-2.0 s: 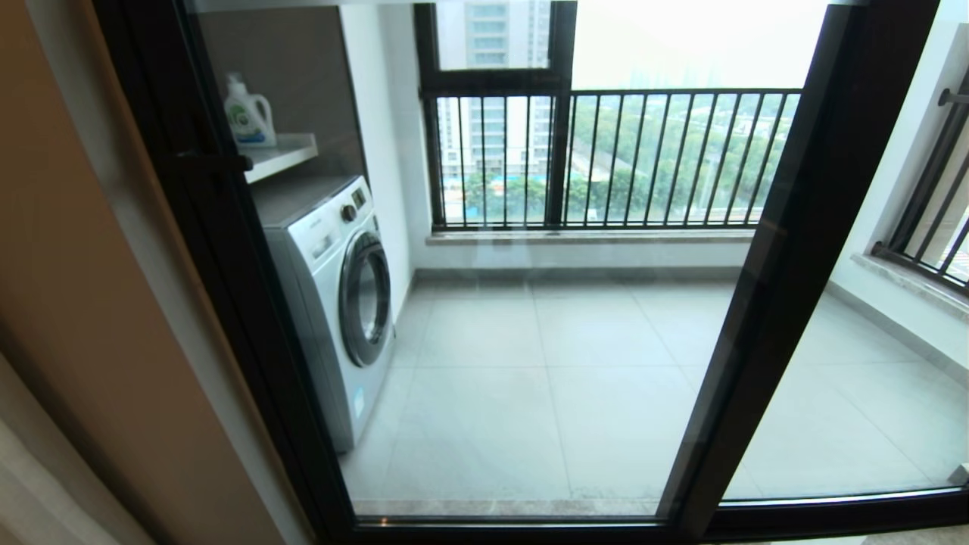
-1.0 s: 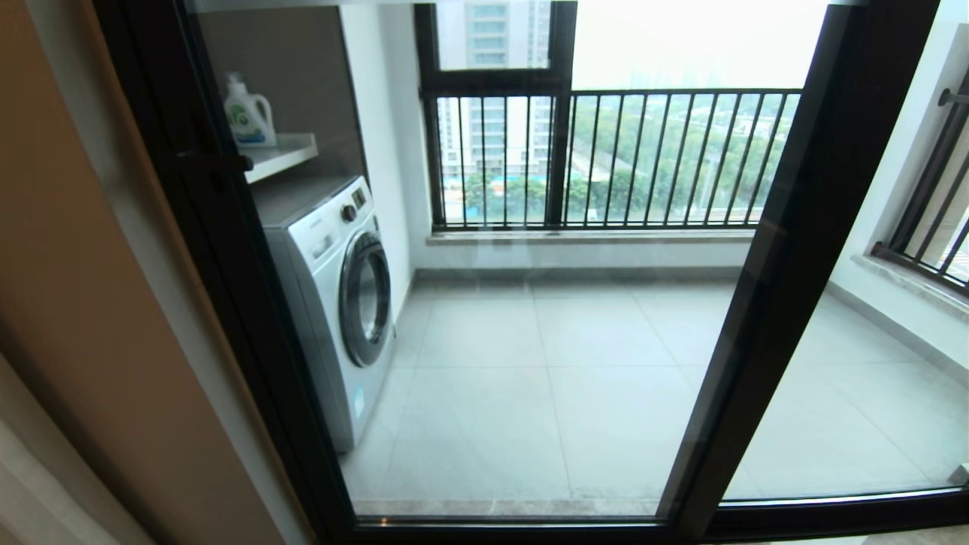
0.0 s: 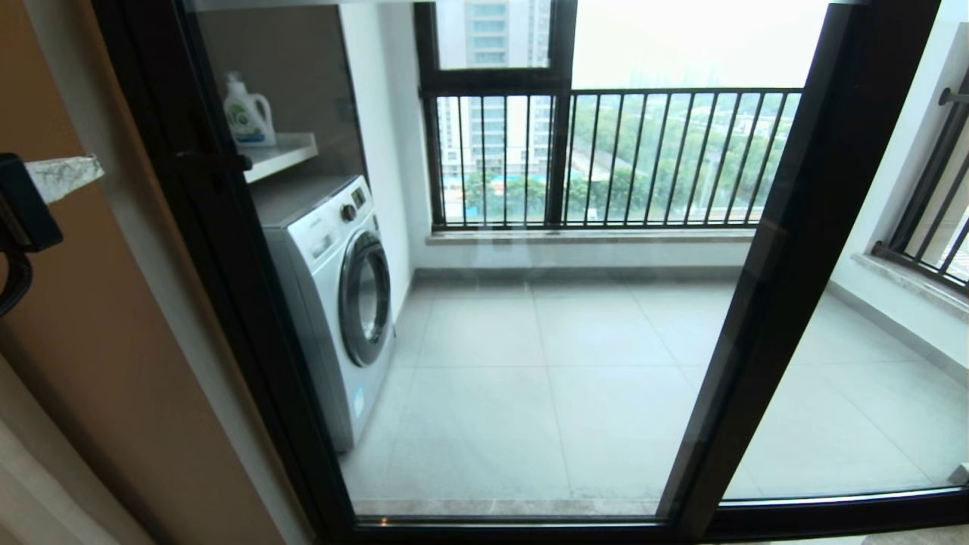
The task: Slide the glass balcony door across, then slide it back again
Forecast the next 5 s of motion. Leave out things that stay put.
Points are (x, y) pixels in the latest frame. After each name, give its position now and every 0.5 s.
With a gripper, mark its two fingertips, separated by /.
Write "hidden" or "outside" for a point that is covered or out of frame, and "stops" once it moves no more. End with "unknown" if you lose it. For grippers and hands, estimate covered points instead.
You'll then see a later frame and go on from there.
left gripper: (97, 160)/(103, 173) (196, 142)/(201, 150) (224, 138)/(228, 146) (236, 142)/(239, 151) (235, 151)/(238, 160) (235, 166)/(238, 176) (233, 185)/(236, 194) (224, 195)/(227, 204) (214, 195)/(217, 204) (199, 184)/(202, 193) (172, 167)/(175, 176)

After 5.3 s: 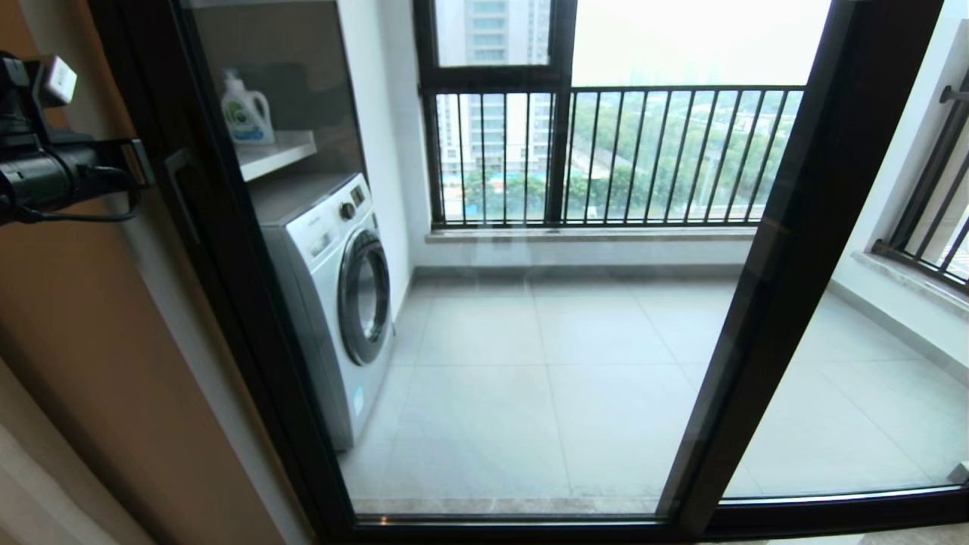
black-framed sliding glass door: (521, 247) (521, 247) (522, 247) (524, 247) (527, 247) (534, 247) (568, 249) (603, 250) (633, 252) (656, 255) (678, 257)
left gripper: (154, 156)/(157, 165) (171, 170)/(174, 179) (182, 179)/(185, 188) (186, 179)/(189, 188) (190, 178)/(193, 187) (197, 177)/(200, 186) (240, 175)/(243, 184) (284, 172)/(286, 182) (325, 172)/(327, 181) (362, 174)/(364, 183) (400, 176)/(401, 185)

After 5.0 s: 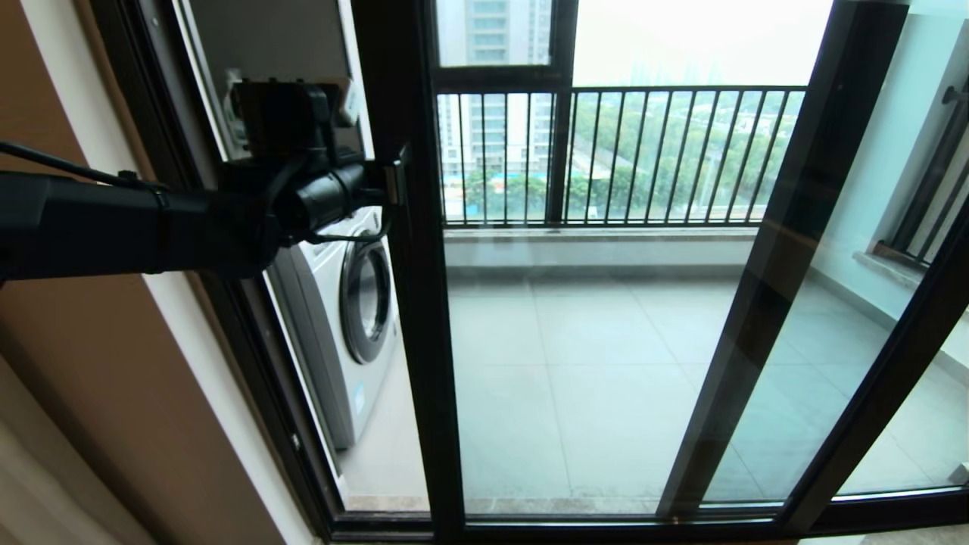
black-framed sliding glass door: (678, 257) (691, 259) (703, 260) (715, 262) (723, 263) stops
left gripper: (400, 176)/(401, 185) (434, 176)/(435, 185) (468, 177)/(468, 186) (499, 178)/(499, 187) (496, 186)/(496, 195) (432, 184)/(433, 193) (297, 168)/(300, 179) outside outside outside outside

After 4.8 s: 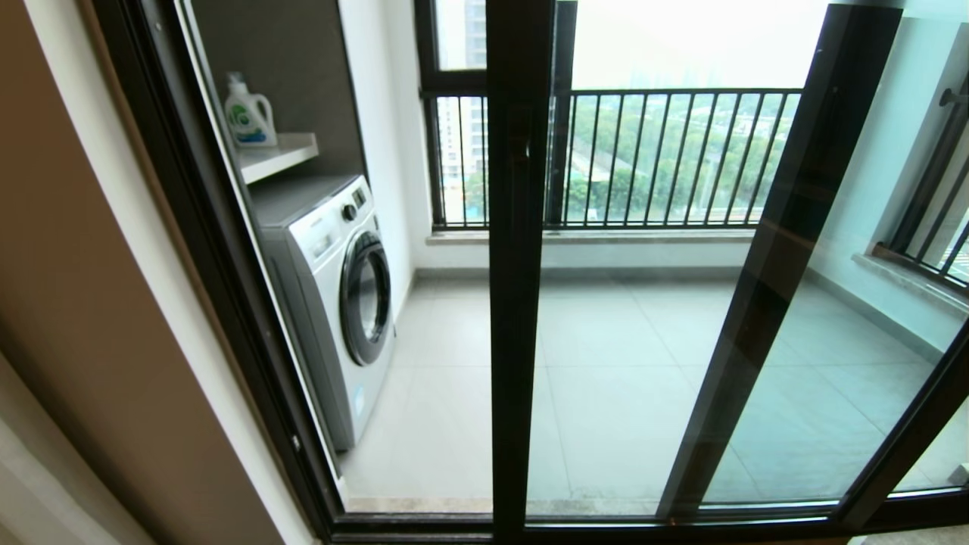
black-framed sliding glass door: (728, 263) (728, 263) (728, 263) (728, 263) (728, 263) (728, 263) (732, 264) (739, 266) (746, 268) (765, 272) (787, 277)
right gripper: outside outside outside outside outside (483, 162)/(483, 173) (492, 163)/(492, 173) (509, 164)/(509, 174) (527, 165)/(527, 175) (580, 164)/(579, 175) (642, 162)/(640, 172)

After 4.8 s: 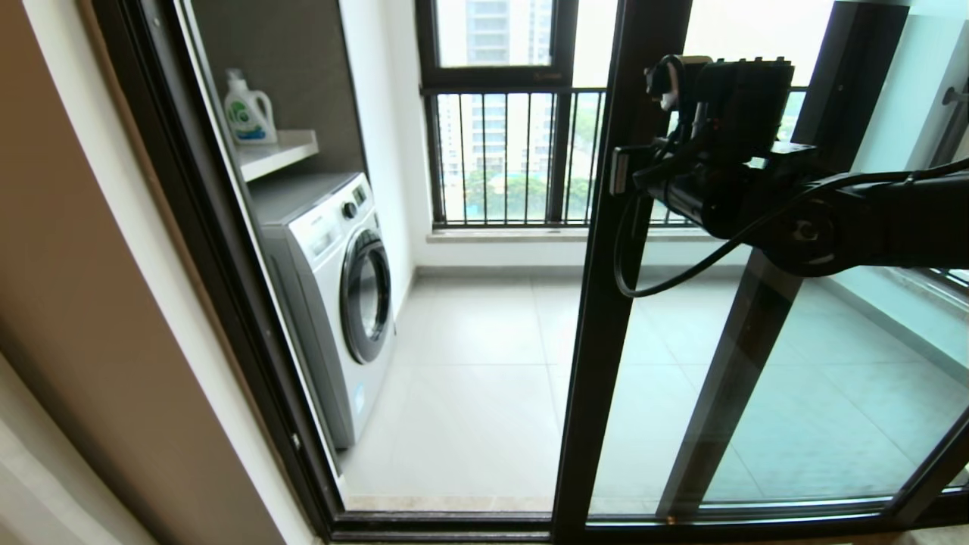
black-framed sliding glass door: (778, 276) (799, 280) (815, 285) (818, 285) (822, 286) (827, 287) (831, 289) (842, 293) (855, 297) (862, 300) (865, 301)
right gripper: (619, 163)/(618, 174) (676, 158)/(675, 169) (739, 150)/(737, 160) (731, 151)/(729, 162) (722, 153)/(721, 163) (737, 158)/(735, 168) (752, 162)/(750, 172) (784, 163)/(781, 173) (822, 165)/(819, 174) (842, 166)/(839, 175) (850, 167)/(847, 176)

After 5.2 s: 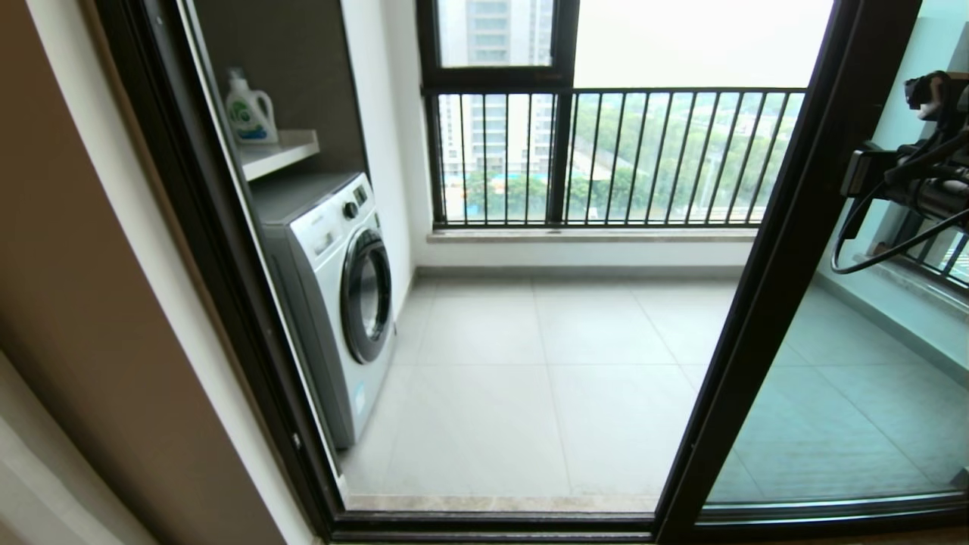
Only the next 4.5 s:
right gripper: (852, 168)/(849, 177) (868, 151)/(865, 160) (802, 145)/(799, 154) (772, 152)/(769, 161) (765, 159)/(762, 168) (783, 162)/(780, 171) (796, 161)/(793, 170) (806, 160)/(803, 170) (817, 134)/(814, 143) (867, 100)/(864, 109)

